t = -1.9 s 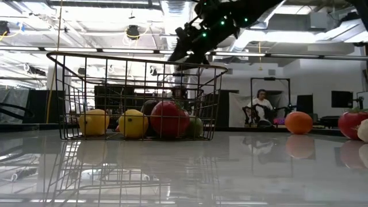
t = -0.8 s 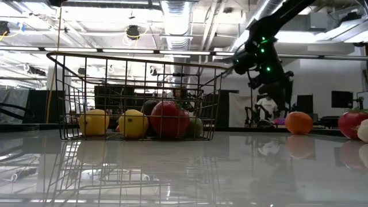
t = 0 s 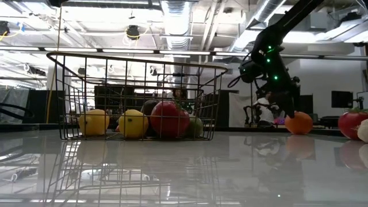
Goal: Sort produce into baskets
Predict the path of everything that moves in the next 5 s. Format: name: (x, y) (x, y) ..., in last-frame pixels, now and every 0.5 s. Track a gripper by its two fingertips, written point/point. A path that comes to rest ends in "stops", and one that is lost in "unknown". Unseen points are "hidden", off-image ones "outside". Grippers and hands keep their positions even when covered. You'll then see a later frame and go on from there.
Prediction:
orange: (299, 123) (294, 116) (290, 109) (257, 70) (199, 36) (179, 45) (185, 78) (190, 110) (191, 117) stops
yellow lemon: (133, 124) (133, 124) (133, 124) (133, 124) (133, 124) (127, 123) (117, 123) (107, 123) stops
red tomato: (170, 119) (170, 119) (170, 119) (170, 119) (170, 119) (165, 119) (158, 119) (151, 118) stops
robot's right gripper: (293, 117)/(298, 106) (300, 127)/(306, 117) (302, 117)/(308, 110) (258, 62)/(264, 77) (179, 16)/(189, 41) (180, 14)/(192, 43) (254, 44)/(262, 64) (363, 85)/(362, 93) outside outside outside

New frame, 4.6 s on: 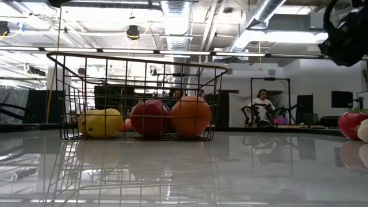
yellow lemon: hidden hidden (365, 93) (258, 59) (180, 57) (181, 100) (179, 108) stops
white garlic bulb: (367, 131) (367, 131) (367, 131) (367, 131) (367, 131) (367, 131) (367, 131) (367, 131) (367, 131) (366, 132) (300, 106)
robot's right gripper: outside outside outside (238, 34)/(249, 53) (179, 43)/(189, 53) (229, 65)/(238, 69) (332, 112)/(327, 104) outside outside outside (298, 87)/(304, 92)

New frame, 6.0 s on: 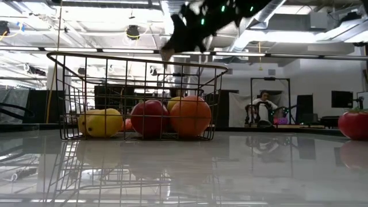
red tomato: (356, 125) (356, 125) (356, 125) (361, 125) (366, 125) hidden hidden hidden hidden hidden hidden
robot's right gripper: (163, 46)/(170, 51) (202, 77)/(213, 81) (296, 90)/(302, 86) (345, 106)/(342, 98) (367, 122)/(363, 114) outside outside (326, 114)/(325, 113) outside/(360, 100) outside outside

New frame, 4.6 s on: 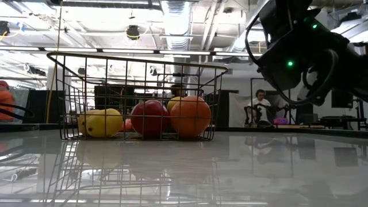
red tomato: hidden hidden hidden (348, 101) (251, 54) (184, 37) (168, 70) (166, 92) stops
robot's left gripper: outside outside outside outside outside outside outside outside outside outside (84, 8)/outside
robot's right gripper: outside outside outside outside/(363, 98) (255, 51)/(261, 63) (166, 29)/(177, 51) (172, 44)/(185, 67) (202, 27)/(211, 45) (224, 34)/(228, 50) (238, 33)/(240, 49) (258, 18)/(258, 36)

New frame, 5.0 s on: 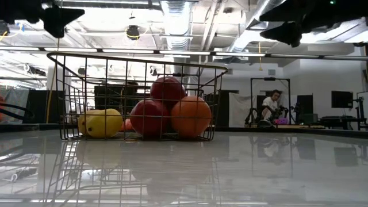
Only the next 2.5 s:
robot's left gripper: (84, 8)/outside (74, 28)/(44, 13) (83, 35)/(61, 22) stops
robot's right gripper: (258, 18)/(258, 36) (273, 49)/(274, 65) (273, 58)/(276, 75) (276, 78)/(280, 90) (277, 82)/(282, 93) (277, 82)/(282, 93)

